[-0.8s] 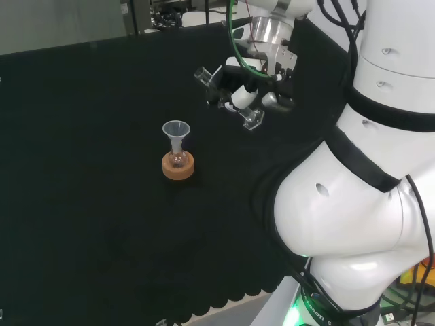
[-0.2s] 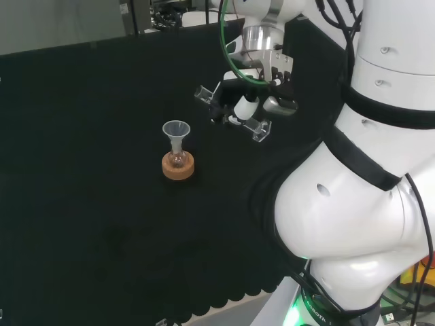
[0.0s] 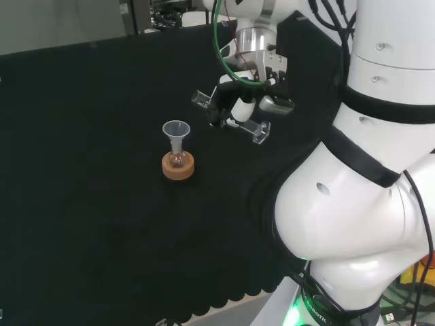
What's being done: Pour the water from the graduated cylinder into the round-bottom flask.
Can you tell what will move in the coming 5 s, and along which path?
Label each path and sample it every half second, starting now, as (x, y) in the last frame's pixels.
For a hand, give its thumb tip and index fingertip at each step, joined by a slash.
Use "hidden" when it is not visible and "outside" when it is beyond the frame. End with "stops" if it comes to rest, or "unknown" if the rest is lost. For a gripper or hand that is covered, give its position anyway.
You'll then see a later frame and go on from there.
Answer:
five-fingered robot hand: (214, 122)/(214, 126) (212, 128)/(211, 131) (212, 130)/(212, 134) (213, 131)/(213, 137) (211, 131)/(213, 137) (210, 129)/(212, 135) (210, 129)/(214, 136) (209, 128)/(214, 136) stops

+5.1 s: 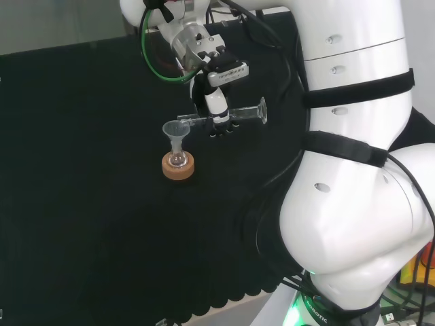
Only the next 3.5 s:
clear graduated cylinder: (222, 116) (223, 115) (223, 115) (221, 115) (220, 116) (220, 113) (219, 107) (219, 103)
five-fingered robot hand: (207, 126)/(212, 135) (208, 126)/(213, 134) (208, 126)/(213, 134) (206, 126)/(211, 134) (205, 126)/(208, 134) (205, 122)/(205, 128) (204, 115)/(203, 120) (203, 111)/(202, 115)

